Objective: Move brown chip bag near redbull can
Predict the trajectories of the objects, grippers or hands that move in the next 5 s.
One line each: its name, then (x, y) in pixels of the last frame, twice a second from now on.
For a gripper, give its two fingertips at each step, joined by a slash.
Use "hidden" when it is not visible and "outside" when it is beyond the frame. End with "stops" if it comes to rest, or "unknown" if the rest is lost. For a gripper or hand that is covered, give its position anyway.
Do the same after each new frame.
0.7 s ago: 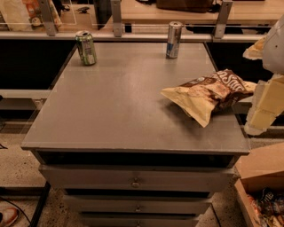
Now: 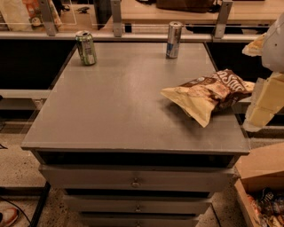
brown chip bag: (212, 94) (212, 94) (212, 94) (212, 94) (212, 94) (217, 95) (217, 94) (215, 92) (209, 89) (205, 81) (202, 75)
robot gripper with yellow fingers: (250, 129)/(244, 52) (242, 123)/(238, 50) (235, 121)/(233, 54) (230, 120)/(228, 60) (224, 119)/(219, 74) (226, 112)/(225, 82) (225, 108)/(225, 84) (222, 103)/(223, 82) (217, 96)/(217, 78) (212, 84)/(212, 70) (208, 77)/(208, 65)

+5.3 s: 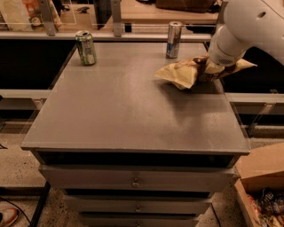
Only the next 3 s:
brown chip bag: (201, 71) (197, 67) (193, 64) (190, 60) (187, 58) (185, 58) (185, 63)
robot gripper with yellow fingers: (205, 72)/(205, 61) (202, 69)/(202, 58) (198, 65)/(199, 55) (195, 62)/(196, 52) (193, 59)/(193, 50) (191, 60)/(192, 47) (189, 65)/(191, 43)

